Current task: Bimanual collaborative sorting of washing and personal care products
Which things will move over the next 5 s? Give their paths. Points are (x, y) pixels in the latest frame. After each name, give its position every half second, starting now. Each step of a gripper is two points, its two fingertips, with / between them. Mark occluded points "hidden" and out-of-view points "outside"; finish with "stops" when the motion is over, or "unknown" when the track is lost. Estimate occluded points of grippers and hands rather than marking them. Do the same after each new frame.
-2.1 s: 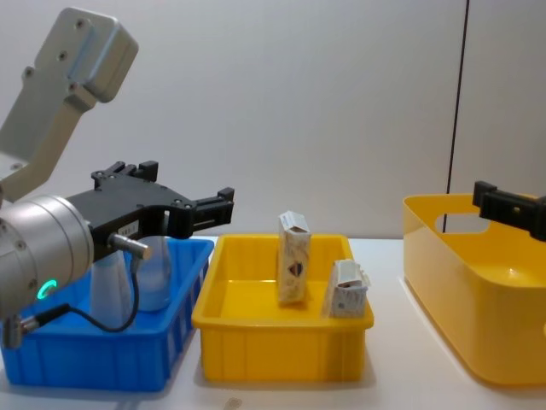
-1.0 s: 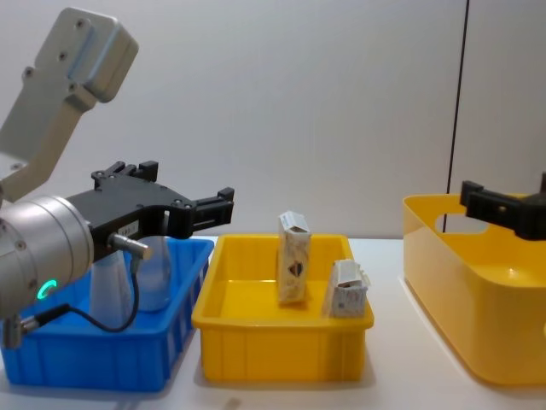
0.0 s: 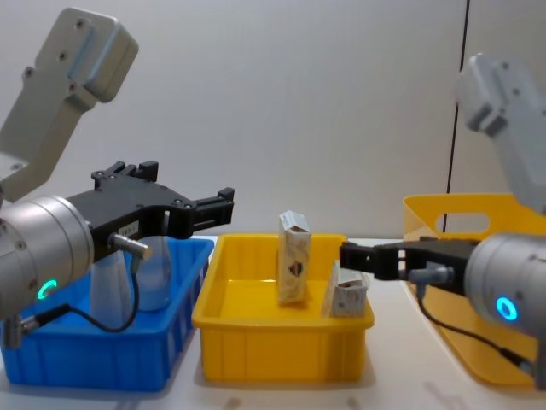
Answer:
crumpled white carton: (345, 306) (345, 306) (345, 306) (345, 306) (335, 303) (326, 301) (319, 281) (315, 233) (338, 182) (405, 140) (480, 165)
shallow yellow bin: (282, 307) (282, 307) (282, 307) (282, 307) (277, 306) (272, 304) stops
right gripper: (345, 255)/(426, 249) (326, 265)/(405, 258) (308, 275)/(384, 267) (289, 285)/(363, 276) (296, 284)/(352, 277) (303, 283)/(341, 278) (308, 264)/(335, 260) (311, 219)/(337, 215) (336, 171)/(361, 166) (399, 134)/(423, 125) (470, 153)/(494, 146)

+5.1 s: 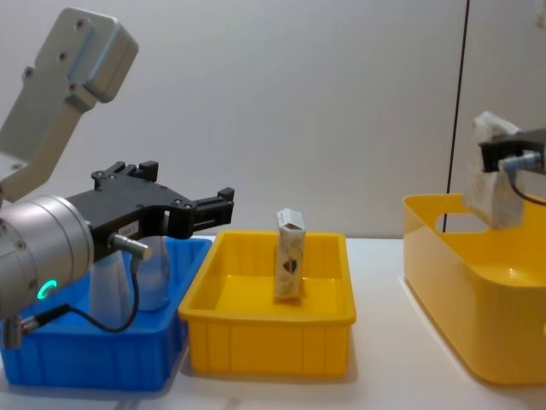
left gripper: (150, 173)/(227, 205) (150, 173)/(227, 205) (150, 173)/(227, 205) (138, 174)/(216, 204) (123, 174)/(201, 203) (90, 187)/(170, 206) (67, 220)/(145, 229) (56, 248)/(132, 251) (65, 257)/(137, 258) (88, 262)/(140, 264) (116, 259)/(137, 262)
right gripper: (484, 157)/(508, 150) (481, 167)/(535, 159) (468, 172)/(544, 165) (445, 144)/(528, 129) (422, 118)/(506, 102) (418, 113)/(502, 96) stops

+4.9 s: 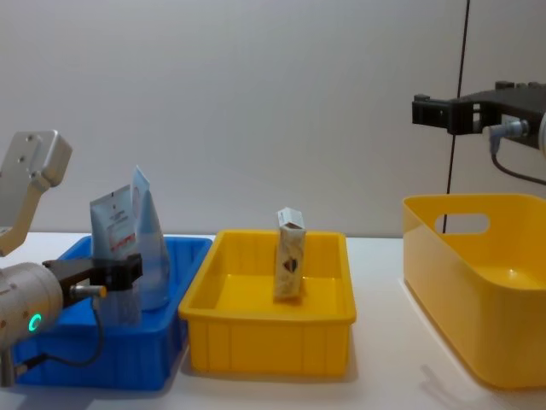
light blue and white tube: (117, 269) (121, 249) (127, 181) (187, 137) (234, 115) (274, 108) (299, 104) (301, 103) stops
left gripper: (115, 264)/(136, 266) (119, 240)/(138, 243) (128, 178)/(148, 181) (189, 134)/(209, 138) (237, 113)/(257, 117) (278, 106)/(297, 109) (303, 101)/(322, 105) (305, 101)/(324, 104) stops
right gripper: (416, 111)/(501, 95) (416, 111)/(501, 95) (416, 111)/(501, 95) (416, 111)/(501, 95) (405, 118)/(487, 100) (387, 130)/(465, 110) (364, 143)/(438, 121) (334, 161)/(405, 135) (305, 178)/(372, 150) (288, 184)/(348, 158) (280, 184)/(329, 163)

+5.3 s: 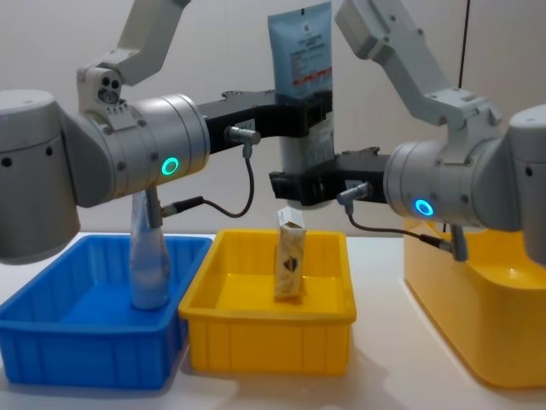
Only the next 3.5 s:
light blue and white tube: (304, 104) (306, 102) (343, 86) (414, 82) (489, 109) hidden hidden hidden
left gripper: (309, 100)/(328, 103) (294, 98)/(340, 103) (280, 96)/(349, 106) stops
right gripper: (275, 184)/(317, 166) (276, 182)/(317, 164) (305, 164)/(346, 151) (369, 156)/(413, 149) (447, 175)/(491, 169) outside outside outside

